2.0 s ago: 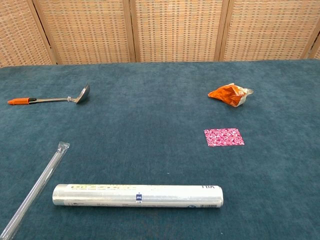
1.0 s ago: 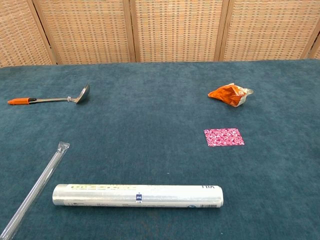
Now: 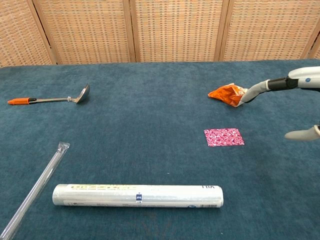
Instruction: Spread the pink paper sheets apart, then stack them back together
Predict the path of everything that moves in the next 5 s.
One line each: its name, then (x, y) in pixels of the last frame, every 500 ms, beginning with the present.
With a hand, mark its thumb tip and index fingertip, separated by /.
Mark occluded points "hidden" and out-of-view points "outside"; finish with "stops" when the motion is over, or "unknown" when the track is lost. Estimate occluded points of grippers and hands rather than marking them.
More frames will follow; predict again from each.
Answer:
pink patterned paper sheet: (224, 137) (224, 137) (224, 137) (225, 137) (226, 137) (240, 133) (250, 130) (252, 130) stops
pink patterned paper sheet: (224, 137) (224, 137) (224, 137) (224, 137) (225, 137) (232, 135) stops
silver robot hand: (286, 136)/(242, 101) (265, 148)/(226, 118) (259, 157)/(224, 129) (255, 161)/(221, 135) (254, 163)/(221, 138) (268, 159)/(235, 135) (284, 153)/(251, 130) (289, 148)/(257, 125) (284, 146)/(251, 123) (285, 150)/(253, 127) (296, 149)/(264, 127)

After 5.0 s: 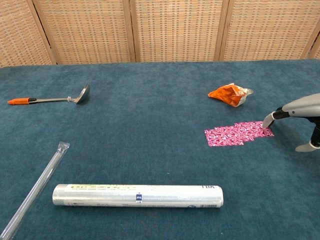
pink patterned paper sheet: (234, 134) (234, 134) (234, 134) (234, 134) (234, 134) (234, 134) (235, 135) (241, 140) (246, 149) (250, 160) (250, 161)
silver robot hand: (296, 149)/(264, 127) (282, 145)/(250, 122) (274, 152)/(242, 130) (288, 152)/(256, 130) (288, 149)/(255, 126) (267, 151)/(234, 129) (263, 157)/(229, 135) (271, 165)/(235, 142) (282, 175)/(242, 151) (288, 184)/(243, 158) (281, 163)/(235, 134)

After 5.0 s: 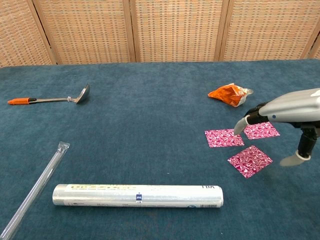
silver robot hand: (281, 163)/(235, 134) (261, 132)/(242, 117) (247, 136)/(231, 121) (240, 136)/(225, 118) (235, 139)/(221, 121) (234, 144)/(220, 126) (234, 147)/(219, 129) (231, 143)/(217, 125) (230, 140)/(215, 122) (233, 142)/(219, 125) (235, 142)/(221, 125)

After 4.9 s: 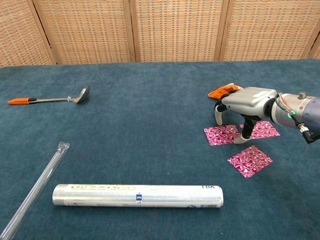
pink patterned paper sheet: (223, 135) (223, 136) (223, 135) (222, 135) (222, 135) (222, 136) (222, 136) (223, 136) (223, 136) (223, 133) (227, 124)
silver robot hand: (234, 142)/(220, 125) (238, 144)/(223, 126) (237, 144)/(222, 126) (236, 143)/(222, 126) (235, 143)/(220, 126) (235, 143)/(220, 126) (235, 143)/(220, 126) (235, 144)/(221, 127) (235, 144)/(221, 127) (233, 140)/(221, 125) (237, 131)/(225, 118)

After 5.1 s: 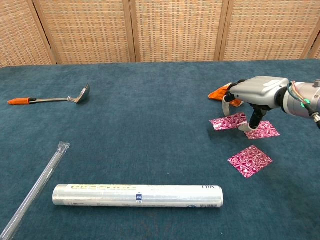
pink patterned paper sheet: (229, 121) (250, 122) (258, 127) (260, 127) (258, 130) stops
silver robot hand: (239, 128)/(227, 116) (262, 128)/(248, 116) (270, 134)/(255, 118) (273, 132)/(258, 116) (275, 134)/(252, 113) (273, 148)/(249, 124) (272, 165)/(249, 142) (266, 172)/(244, 150) (261, 170)/(238, 149) (257, 171)/(235, 149) (256, 172)/(234, 151)

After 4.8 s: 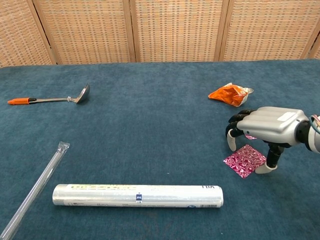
pink patterned paper sheet: (246, 161) (246, 161) (246, 161) (247, 160) (248, 157) (247, 132) (251, 122) (255, 121) (254, 125) stops
silver robot hand: (255, 172)/(234, 151) (258, 172)/(235, 151) (257, 173)/(236, 151) (257, 171)/(237, 150) (256, 168)/(238, 148) (252, 142)/(239, 124) (256, 131)/(244, 114) (260, 129)/(248, 113) (264, 129)/(249, 112) (271, 114)/(257, 97) (294, 97)/(284, 78)

